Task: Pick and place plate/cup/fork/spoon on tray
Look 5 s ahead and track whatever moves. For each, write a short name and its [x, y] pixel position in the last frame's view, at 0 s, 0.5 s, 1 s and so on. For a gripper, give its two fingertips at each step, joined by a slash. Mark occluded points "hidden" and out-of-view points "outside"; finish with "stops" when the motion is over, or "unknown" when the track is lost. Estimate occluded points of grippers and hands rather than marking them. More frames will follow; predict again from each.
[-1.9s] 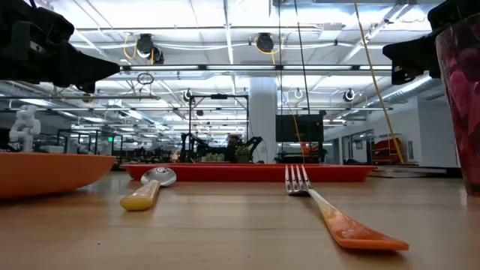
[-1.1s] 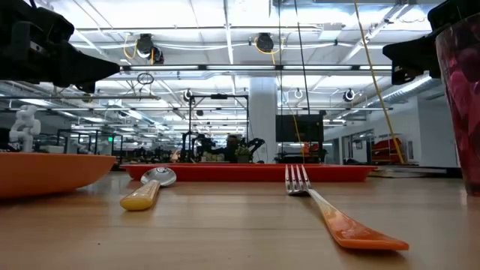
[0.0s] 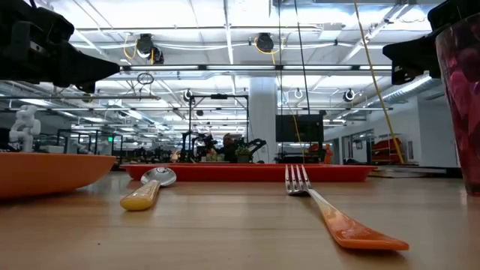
robot's left gripper: [119, 70]/[117, 69] [119, 70]/[117, 69] [119, 70]/[117, 69] [119, 68]/[118, 68] [120, 66]/[118, 65] [120, 64]/[118, 63] [120, 63]/[118, 63] [121, 64]/[119, 64] [121, 65]/[120, 64] [124, 65]/[123, 64] [125, 59]/[124, 58]
robot's right gripper: [388, 60]/[388, 60] [388, 60]/[388, 60] [388, 60]/[388, 60] [388, 38]/[388, 38] outside outside outside outside outside outside outside

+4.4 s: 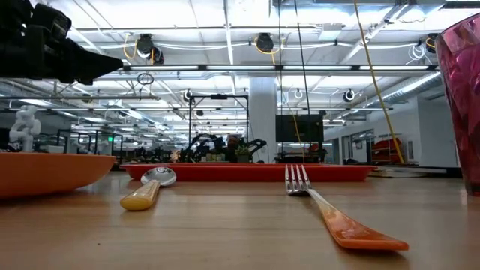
pink translucent cup: [465, 101] [465, 101] [465, 101] [417, 84] [369, 66] [332, 75] [304, 101] [305, 117] [306, 133] [307, 140] [307, 142]
robot's left gripper: [123, 64]/[122, 63] [124, 63]/[124, 62] [124, 50]/[123, 49] [125, 53]/[125, 52] stops
robot's right gripper: outside outside outside outside [404, 30]/[403, 30] [332, 34]/[332, 34] [312, 81]/[312, 81] [309, 100]/[309, 100] [310, 116]/[309, 116] [312, 125]/[311, 125] [307, 125]/[306, 124]

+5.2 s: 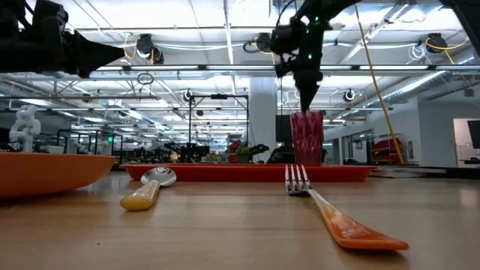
orange plate: [45, 174] [45, 174] [45, 174] [45, 174] [45, 174] [45, 174] [45, 174] [50, 156] [88, 67] [166, 46] [223, 56]
robot's left gripper: [125, 52]/[125, 51] outside outside outside outside outside outside outside outside [125, 25]/[125, 25] [208, 48]/[207, 48]
robot's right gripper: [306, 115]/[306, 115] [302, 52]/[305, 54] [317, 35]/[318, 41] outside outside [351, 2]/[343, 16] [351, 2]/[344, 16] [352, 1]/[344, 16] [352, 2]/[344, 16] [356, 25]/[348, 37] [372, 41]/[363, 52]

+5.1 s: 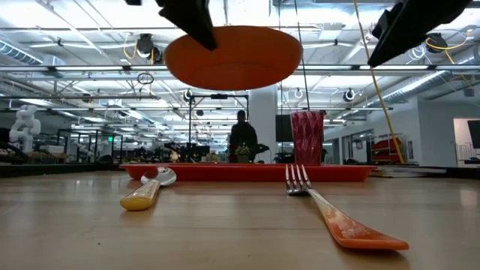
orange plate: [233, 58] [253, 76] [264, 91] [273, 106] [281, 121] [279, 135] [278, 150] [276, 164] stops
robot's left gripper: [216, 48]/[216, 48] [243, 68]/[243, 69] [260, 83]/[260, 84] [268, 107]/[268, 108] [276, 119]/[276, 119] [269, 134]/[268, 134] [268, 151]/[268, 152] [270, 147]/[270, 152] [271, 98]/[273, 99] [259, 80]/[260, 78] [231, 76]/[229, 70]
robot's right gripper: [379, 47]/[371, 58] [392, 46]/[382, 58] [392, 46]/[382, 57] [392, 46]/[382, 57] [409, 47]/[396, 59] [412, 39]/[399, 54] [411, 38]/[398, 53] [411, 38]/[398, 53] [411, 38]/[398, 53] [388, 38]/[384, 55] [404, 59]/[401, 81]

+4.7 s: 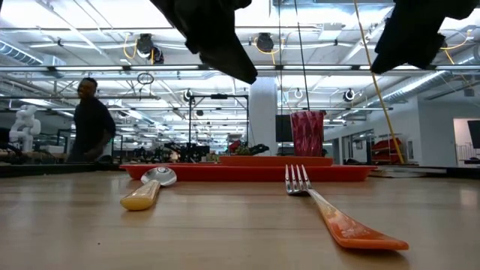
fork with orange handle: [337, 214] [337, 214] [337, 214] [337, 214] [337, 214] [337, 214] [337, 214] [341, 211] [344, 197] [322, 127] [289, 43]
robot's left gripper: [253, 79]/[254, 75] [206, 71]/[201, 60] [144, 27]/outside outside outside outside outside outside outside [161, 6]/outside outside
robot's right gripper: [380, 45]/[376, 62] [432, 53]/[427, 82] [443, 56]/[441, 84] [351, 137]/[359, 150] [337, 170]/[345, 180] [301, 135]/[322, 161] [295, 171]/[318, 183] [292, 188]/[310, 193] [296, 197]/[297, 197] [297, 124]/[297, 124] [271, 39]/[271, 40]

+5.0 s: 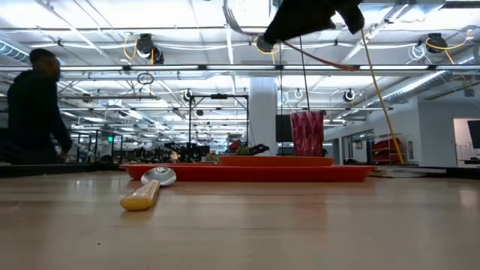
fork with orange handle: [289, 43] [277, 12] hidden hidden hidden hidden [217, 1] hidden hidden hidden [262, 5]
robot's left gripper: outside [249, 20]/[258, 12] outside outside outside outside outside outside outside outside outside
robot's right gripper: [271, 39]/[271, 40] outside outside outside outside outside outside outside outside outside outside

